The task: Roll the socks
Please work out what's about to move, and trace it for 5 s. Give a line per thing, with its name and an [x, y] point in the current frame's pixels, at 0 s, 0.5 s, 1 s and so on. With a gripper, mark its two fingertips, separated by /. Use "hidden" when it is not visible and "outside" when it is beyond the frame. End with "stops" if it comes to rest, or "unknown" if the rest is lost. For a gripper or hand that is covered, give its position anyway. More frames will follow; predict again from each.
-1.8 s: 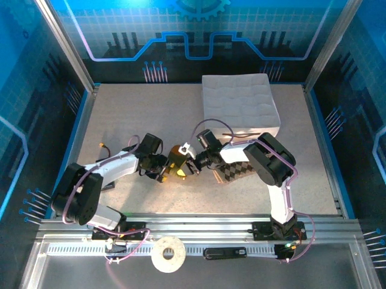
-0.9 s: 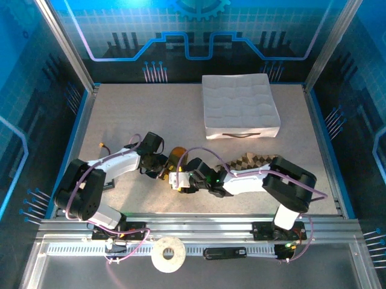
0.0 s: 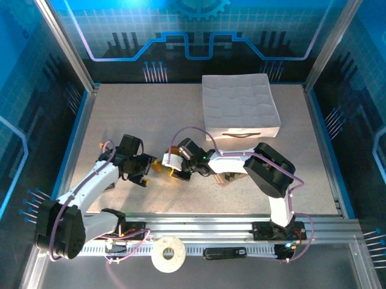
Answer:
robot's left gripper: [149, 179]/[155, 164] [159, 176]/[165, 164] [165, 170]/[169, 164] [166, 169]/[170, 163] [159, 169]/[167, 157] [151, 169]/[158, 155] [161, 166]/[169, 155] [166, 162]/[169, 157] [164, 166]/[168, 161] [155, 168]/[164, 155] [156, 171]/[165, 152]
robot's right gripper: [173, 174]/[173, 172] [174, 170]/[174, 170] [180, 175]/[183, 170] [175, 179]/[175, 166] [171, 166]/[171, 165] [171, 163]/[171, 163] [174, 161]/[175, 161] [182, 175]/[187, 165] [171, 173]/[173, 160] [169, 166]/[169, 165] [170, 167]/[171, 166]

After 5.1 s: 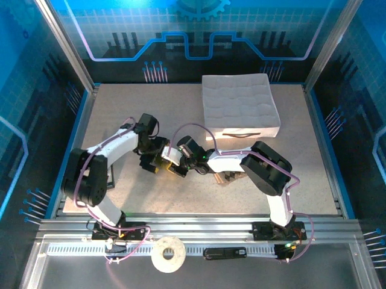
olive and brown sock: [163, 160] [165, 163] [166, 161] [169, 155] [172, 148] [172, 149] [168, 154] [164, 161] [159, 170] stops
robot's left gripper: [157, 169]/[167, 150] [161, 172]/[170, 159] [163, 169]/[167, 162] [168, 159]/[171, 153] [172, 152]/[174, 145] [173, 151]/[175, 144] [174, 140]/[176, 133] [161, 168]/[163, 162] [157, 173]/[160, 167] stops
robot's right gripper: [170, 167]/[171, 166] [170, 167]/[171, 166] [170, 170]/[173, 163] [186, 144]/[201, 139] [180, 149]/[192, 155] [177, 143]/[187, 151] [177, 147]/[185, 157] [186, 152]/[198, 152] [168, 187]/[173, 172] [159, 177]/[163, 164] [163, 173]/[166, 163]

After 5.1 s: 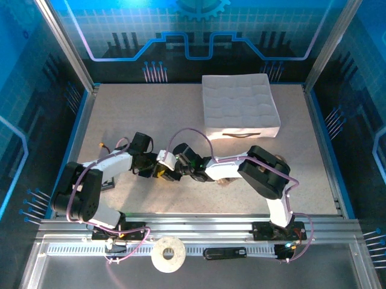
olive and brown sock: [159, 168] [159, 166] [156, 163] [156, 162] [158, 161] [159, 161] [159, 161] [165, 158] [194, 121] [217, 114] hidden
robot's left gripper: [160, 173]/[162, 167] [158, 176]/[161, 164] [150, 180]/[154, 160] [146, 174]/[151, 162] [148, 170]/[154, 156] [152, 167]/[158, 156] [155, 164]/[159, 156] [161, 159]/[164, 152] [190, 120]/[194, 115] [212, 110]/[218, 109] [216, 117]/[222, 118]
robot's right gripper: [162, 172]/[166, 164] [160, 167]/[161, 167] [160, 166]/[160, 165] [160, 163]/[160, 163] [162, 160]/[163, 160] [163, 160]/[163, 160] [163, 159]/[164, 159] [171, 143]/[179, 141] [223, 117]/[233, 116] [258, 118]/[272, 117] [267, 123]/[282, 123]

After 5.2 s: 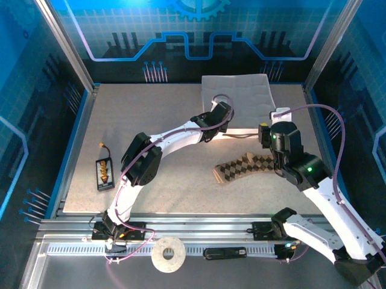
white fabric organizer box: [239, 107] [237, 108] [236, 110] [234, 111] stops
robot's left gripper: [214, 118]/[220, 119] [213, 122]/[218, 123] [205, 122]/[220, 122] [205, 111]/[213, 109] [206, 117]/[211, 117] [196, 126]/[203, 125] [201, 122]/[207, 121] [213, 110]/[223, 113] [210, 116]/[218, 119] [212, 123]/[212, 123] [207, 124]/[207, 124]
robot's right gripper: [266, 125]/[280, 124] [262, 127]/[277, 127] [260, 128]/[274, 127] [261, 128]/[273, 127] [259, 129]/[269, 129] [256, 131]/[266, 130] [256, 131]/[265, 131] [257, 133]/[266, 133] [257, 134]/[266, 133] [257, 134]/[266, 134] [255, 136]/[264, 135]

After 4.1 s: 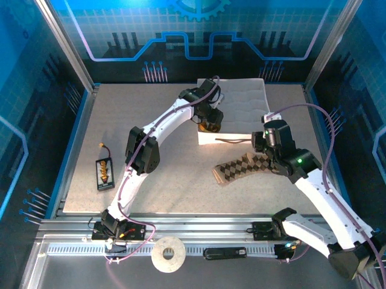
brown argyle sock: [247, 166] [247, 166] [247, 166] [247, 166] [247, 166] [247, 166] [247, 166] [247, 166] [247, 166] [204, 171] [161, 166]
robot's left gripper: [210, 117]/[218, 121] [210, 122]/[210, 122] [206, 124]/[206, 124] [203, 128]/[207, 128] [200, 120]/[207, 118] [202, 129]/[204, 128] [201, 132]/[205, 132] [210, 131]/[218, 131] [243, 165]/[251, 168] [203, 171]/[210, 171] [157, 167]/[163, 162]
robot's right gripper: [257, 134]/[266, 134] [256, 134]/[266, 134] [254, 136]/[263, 136] [254, 137]/[263, 138] [254, 138]/[263, 138] [254, 137]/[263, 137] [253, 139]/[262, 139] [256, 151]/[264, 153] [272, 145]/[280, 148] [266, 143]/[274, 145] [232, 145]/[240, 144]

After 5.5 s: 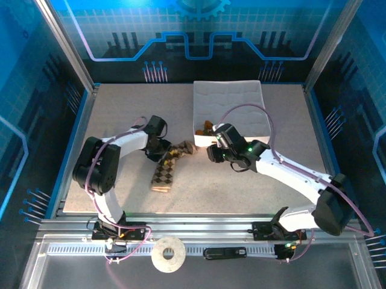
olive and brown sock: [206, 129] [208, 125] [211, 122] stops
brown argyle sock: [169, 164] [170, 167] [172, 168] [172, 167] [172, 166] [172, 165] [174, 164] [179, 162] stops
white fabric organizer box: [230, 114] [232, 110] [234, 107] stops
robot's left gripper: [166, 162]/[171, 155] [163, 170]/[169, 161] [182, 148]/[188, 142] [175, 143]/[180, 136] [164, 141]/[169, 132] [159, 176]/[162, 170] [170, 173]/[173, 169] [158, 172]/[164, 164] [160, 180]/[164, 174] [170, 180]/[173, 174] [171, 180]/[173, 175]
robot's right gripper: [211, 151]/[219, 149] [203, 145]/[210, 144] [221, 134]/[228, 134] [199, 162]/[207, 156] [189, 195]/[187, 181] [179, 193]/[177, 184] [179, 189]/[179, 188] [180, 190]/[180, 189] [182, 183]/[182, 183] stops

